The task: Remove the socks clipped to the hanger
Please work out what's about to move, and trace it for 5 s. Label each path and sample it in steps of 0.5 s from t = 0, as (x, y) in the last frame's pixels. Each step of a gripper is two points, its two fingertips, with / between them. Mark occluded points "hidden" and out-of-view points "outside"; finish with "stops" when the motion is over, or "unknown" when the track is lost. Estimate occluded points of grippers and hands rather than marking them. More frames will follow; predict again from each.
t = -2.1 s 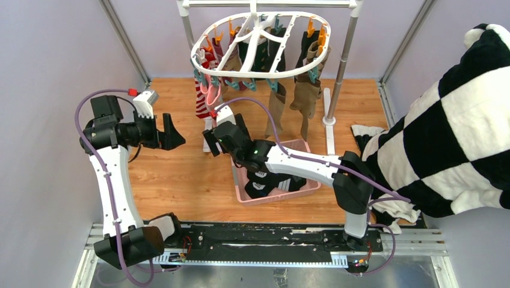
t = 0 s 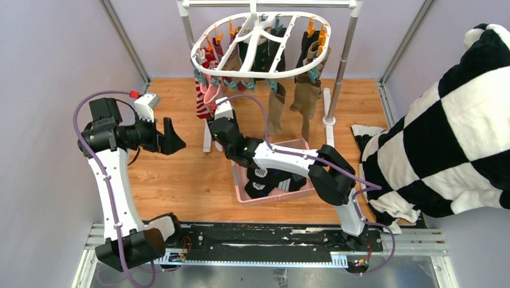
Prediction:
pink sock with green patches: (214, 111) (216, 115) (218, 129) (214, 146) (218, 154) (223, 148) (222, 148) (219, 149) stops
pink sock with green patches: (210, 99) (210, 102) (208, 107) (214, 115) (222, 119) (230, 119) (231, 120) (228, 120) (227, 121) (229, 122) (231, 121)
red and white striped sock: (202, 95) (202, 95) (200, 96) (204, 101) (209, 108) (211, 110) (211, 110) (210, 109) (209, 108) stops
left gripper: (167, 118)/(186, 146) (167, 118)/(186, 146) (170, 123)/(189, 149) (192, 141)/(203, 160) (208, 160)/(215, 175) (210, 169)/(212, 172) (208, 167)/(209, 171) (206, 170)/(207, 173) stops
right gripper: (210, 120)/(232, 111) (218, 123)/(222, 121) (210, 140)/(211, 137) (208, 159)/(210, 157) (212, 167)/(213, 164) (219, 158)/(223, 155) (235, 126)/(256, 118) (234, 115)/(252, 107) (228, 108)/(246, 100) (225, 100)/(239, 93) (228, 90)/(238, 87)

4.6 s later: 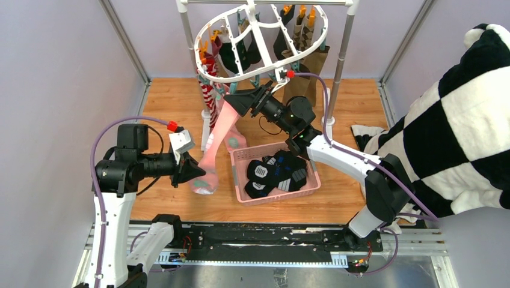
pink sock with green patches: (217, 147) (218, 145) (218, 145) (212, 160) (200, 178) (200, 174) (203, 175) (224, 181) (266, 176) (279, 174) (280, 174)
left gripper: (205, 171)/(206, 174) (205, 171)/(205, 174) (203, 171)/(204, 174) (200, 173)/(202, 176) (200, 171)/(201, 175) (200, 169)/(202, 173) (199, 167)/(202, 172) (190, 155)/(204, 171) (193, 149)/(201, 168) (194, 141)/(199, 162) (196, 135)/(199, 157)
right gripper: (224, 98)/(237, 91) (229, 88)/(238, 85) (231, 85)/(235, 84) (233, 87)/(240, 84) (225, 123)/(237, 115) (209, 175)/(219, 158) (200, 179)/(214, 161) (223, 180)/(225, 176) (269, 173)/(271, 168) (284, 169)/(285, 161) (285, 168)/(284, 156)

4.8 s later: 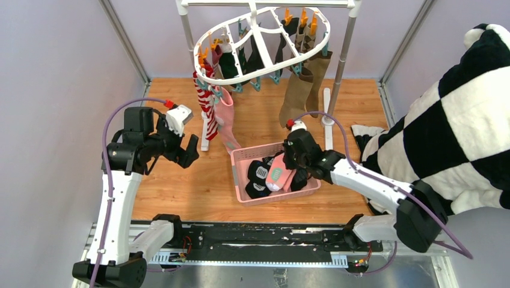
pink sock with green patches: (226, 119) (226, 119) (226, 119) (224, 120) (218, 128) (223, 157) (220, 157) (219, 155) (218, 146) (214, 150) (212, 149)
left gripper: (195, 135)/(198, 157) (196, 136)/(200, 157) (198, 135)/(202, 157) (196, 132)/(204, 154) (195, 131)/(207, 153) (198, 133)/(214, 155) (208, 139)/(218, 156) (212, 142)/(219, 157) (213, 148)/(215, 152) (212, 149)/(212, 152) (210, 148)/(211, 151)
right gripper: (287, 167)/(286, 157) (282, 171)/(280, 156) (253, 160)/(254, 144) (230, 153)/(226, 136) (221, 144)/(223, 141) (221, 163)/(223, 160) (219, 167)/(220, 165) (216, 167)/(218, 163) (219, 165)/(223, 152) (216, 130)/(230, 112) (212, 125)/(213, 100)

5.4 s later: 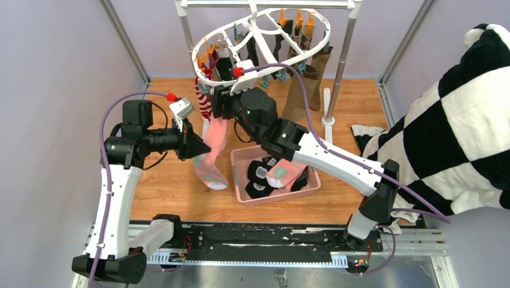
pink sock with green patches: (212, 149) (212, 149) (209, 154) (206, 158) (208, 157) (218, 157) (250, 148) (266, 170) (268, 167) (268, 174) (267, 174)
red and white striped sock: (205, 104) (205, 103) (208, 101) (210, 103) (226, 110) (213, 104) (212, 111) stops
left gripper: (210, 148)/(211, 151) (210, 147)/(210, 150) (207, 154)/(208, 157) (205, 158)/(206, 161) (204, 158)/(206, 163) (199, 152)/(211, 171) (198, 147)/(211, 166) (196, 141)/(207, 162) (190, 133)/(201, 156) (187, 132)/(200, 154) (186, 133)/(199, 154)
right gripper: (215, 111)/(217, 90) (211, 92)/(215, 88) (214, 93)/(218, 90) (209, 111)/(230, 100) (223, 152)/(239, 139) (214, 153)/(219, 149) (247, 144)/(249, 140) (267, 170)/(268, 165) (277, 166)/(284, 144) (263, 154)/(270, 133) (279, 163)/(280, 145)

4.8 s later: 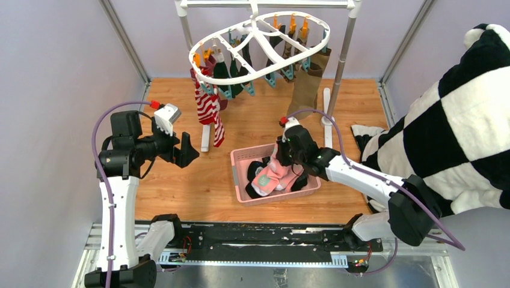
red and white striped sock: (210, 115) (212, 114) (212, 114) (212, 114) (212, 114) (211, 114) (210, 123) (220, 137) (226, 141) (226, 139) (223, 137)
left gripper: (186, 133)/(199, 154) (186, 133)/(200, 154) (184, 130)/(198, 152) (182, 126)/(197, 150) (174, 120)/(191, 145) (167, 117)/(185, 140) (168, 120)/(189, 143) (190, 133)/(204, 151) (211, 141)/(218, 157) (218, 147)/(220, 154) (217, 149)/(218, 153)
right gripper: (278, 160)/(279, 142) (281, 169)/(282, 151) (281, 168)/(282, 147) (281, 167)/(281, 143) (241, 152)/(261, 130) (208, 135)/(232, 121) (207, 134)/(215, 128) (218, 145)/(220, 142) (224, 150)/(226, 148) (225, 149)/(226, 146) (224, 137)/(236, 130)

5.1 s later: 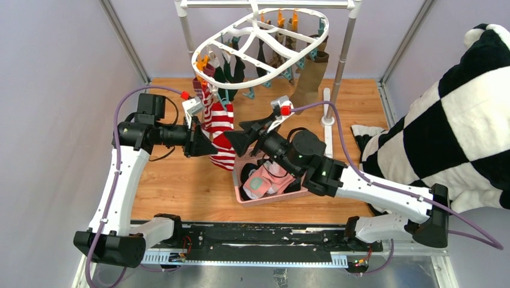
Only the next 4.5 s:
red and white striped sock: (222, 137) (222, 138) (221, 138) (220, 137) (219, 142) (215, 155) (214, 162) (224, 164) (251, 166) (278, 168)
left gripper: (217, 150)/(218, 153) (216, 151)/(217, 154) (215, 151)/(216, 154) (215, 151)/(216, 154) (214, 152)/(215, 155) (213, 154)/(213, 157) (209, 153)/(213, 160) (203, 147)/(212, 162) (195, 137)/(206, 157) (188, 127)/(201, 152)
right gripper: (223, 133)/(240, 123) (212, 116)/(230, 108) (213, 107)/(227, 101) (214, 99)/(224, 94) (216, 103)/(224, 98) (218, 130)/(231, 120) (217, 150)/(226, 142) (226, 161)/(228, 155) (258, 163)/(260, 149) (290, 166)/(292, 143)

